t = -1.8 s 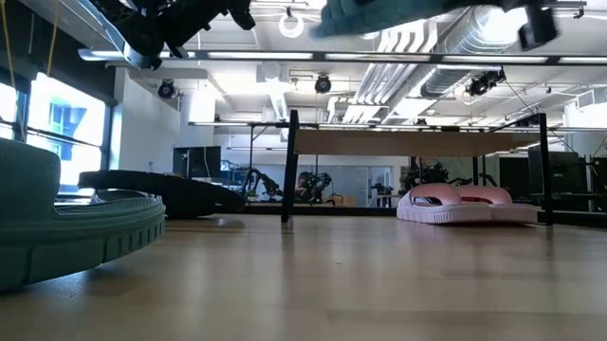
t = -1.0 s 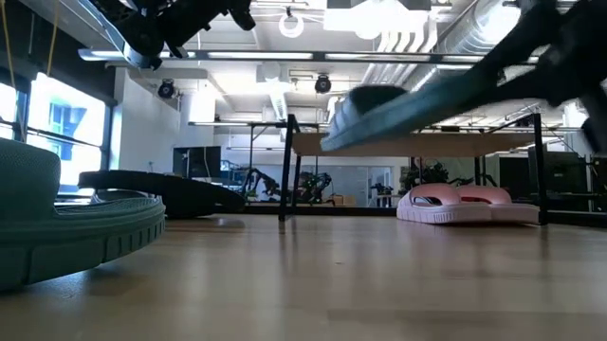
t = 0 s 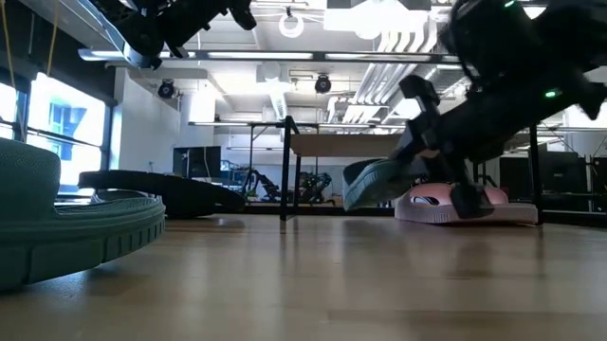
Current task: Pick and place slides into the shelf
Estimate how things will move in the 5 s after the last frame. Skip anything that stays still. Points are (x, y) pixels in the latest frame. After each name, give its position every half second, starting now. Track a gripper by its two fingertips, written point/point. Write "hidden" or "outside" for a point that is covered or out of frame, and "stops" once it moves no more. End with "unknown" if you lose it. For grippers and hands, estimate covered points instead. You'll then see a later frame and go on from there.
green slide: (377, 184) (375, 189) (372, 193) (373, 196) (374, 199) (375, 203) stops
robot's left gripper: outside outside outside outside outside outside outside outside outside outside (296, 43)/(295, 43)
robot's right gripper: (386, 171)/(388, 176) (378, 178)/(381, 184) (372, 184)/(377, 194) (376, 187)/(381, 198) (378, 189)/(389, 210) (378, 198)/(392, 220) (381, 201)/(397, 225) (369, 169)/(386, 197) (332, 85)/(342, 109) (383, 55)/(383, 55) (503, 128)/(503, 128)

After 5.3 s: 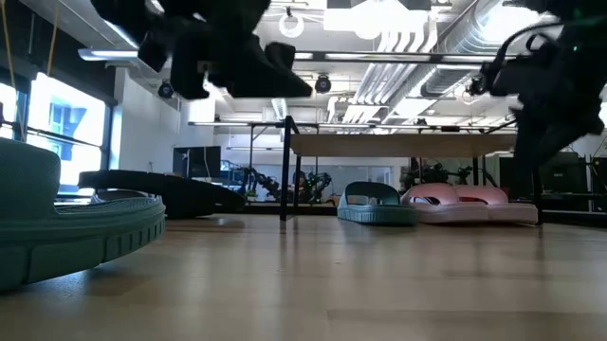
robot's left gripper: (310, 93)/(310, 93) (353, 134)/(353, 134) (355, 182)/(355, 182) (374, 198)/(374, 198) (368, 193)/(368, 194) (337, 168)/(337, 168) (302, 145)/(302, 145) (280, 143)/(280, 143) (284, 142)/(284, 142) (266, 119)/(266, 119) (179, 77)/(179, 77)
robot's right gripper: (513, 178)/(513, 178) (486, 214)/(486, 214) (457, 209)/(457, 209) (446, 207)/(446, 207) (411, 188)/(411, 188) (393, 178)/(393, 178) (399, 190)/(399, 190) (399, 210)/(399, 210) (400, 209)/(400, 209) (397, 185)/(397, 185) (395, 166)/(395, 166)

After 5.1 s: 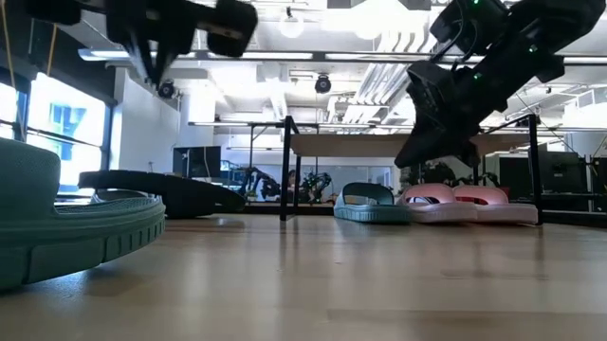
green slide: (63, 218) (63, 218) (63, 218) (63, 218) (63, 218) (60, 216) (89, 169) (263, 169) (342, 172) (365, 139) (381, 97)
robot's left gripper: (157, 87)/(157, 87) (79, 72)/(78, 72) (38, 141)/outside (42, 176)/outside (15, 192)/outside outside (40, 145)/(38, 144) (273, 88)/(273, 88) (313, 118)/(313, 118) (317, 104)/(317, 104) (335, 47)/(335, 47)
robot's right gripper: (395, 165)/(395, 165) (401, 161)/(401, 161) (411, 155)/(411, 155) (409, 153)/(409, 153) (408, 153)/(408, 153) (408, 154)/(408, 154) (402, 155)/(402, 155) (426, 103)/(426, 103) (484, 53)/(484, 53) (506, 79)/(507, 84) (479, 108)/(490, 150)

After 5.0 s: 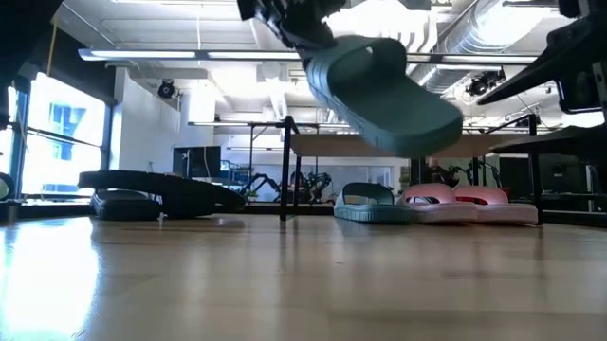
green slide: (381, 97) (376, 89) (374, 87) (374, 88) (374, 89) (381, 106) (394, 135) (392, 157) (344, 157) (332, 167) (328, 172)
robot's left gripper: (335, 47)/(335, 47) (331, 37)/(331, 37) (329, 38)/(329, 38) (328, 37)/(328, 37) (329, 35)/(329, 35) (333, 43)/(323, 31) (309, 38)/(289, 15) (283, 1)/outside outside stops
robot's right gripper: (479, 108)/(490, 150) (460, 104)/(471, 146) (453, 88)/(461, 131) (425, 107)/(436, 146) (404, 112)/(413, 143) (413, 118)/(415, 126) (515, 137)/(521, 148) (415, 136)/(419, 144) (356, 146)/(359, 152) (340, 158)/(342, 163) (336, 163)/(338, 168)

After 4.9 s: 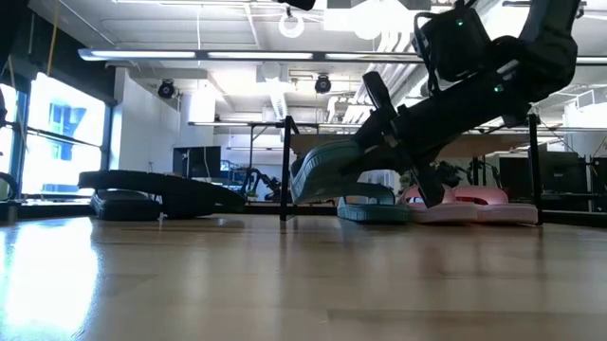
green slide: (373, 204) (376, 204) (379, 204) (383, 204) (388, 204) (393, 204) (396, 204) stops
green slide: (328, 172) (328, 170) (328, 170) (330, 179) (331, 185) (333, 188) (335, 192) (337, 196) (338, 197) (339, 201) (340, 203)
pink slide: (437, 204) (438, 204) (440, 204) (445, 204) (450, 204) (456, 204) stops
pink slide: (490, 205) (490, 205) (491, 205) (494, 205) (499, 205) (506, 205) stops
robot's right gripper: (336, 163)/(338, 168) (337, 162)/(339, 166) (334, 154)/(335, 158) (317, 165)/(318, 170) (333, 175)/(334, 179) (331, 181)/(332, 185) (336, 182)/(338, 192) (338, 176)/(342, 194) (339, 176)/(345, 196) (348, 183)/(356, 203) (356, 189)/(367, 209)

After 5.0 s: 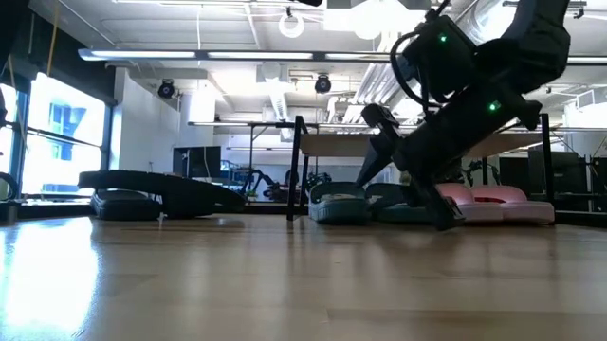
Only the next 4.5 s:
robot's left gripper: outside outside outside (287, 15)/(261, 10) (271, 45)/(244, 39) (284, 44)/(258, 38) (285, 46)/(260, 40) stops
robot's right gripper: (356, 189)/(367, 209) (364, 194)/(382, 214) (395, 146)/(415, 156) (447, 174)/(447, 174) (419, 213)/(419, 213) (356, 204)/(356, 204) (331, 215)/(331, 215) (332, 213)/(332, 213) (327, 217)/(327, 217) (398, 199)/(398, 199)

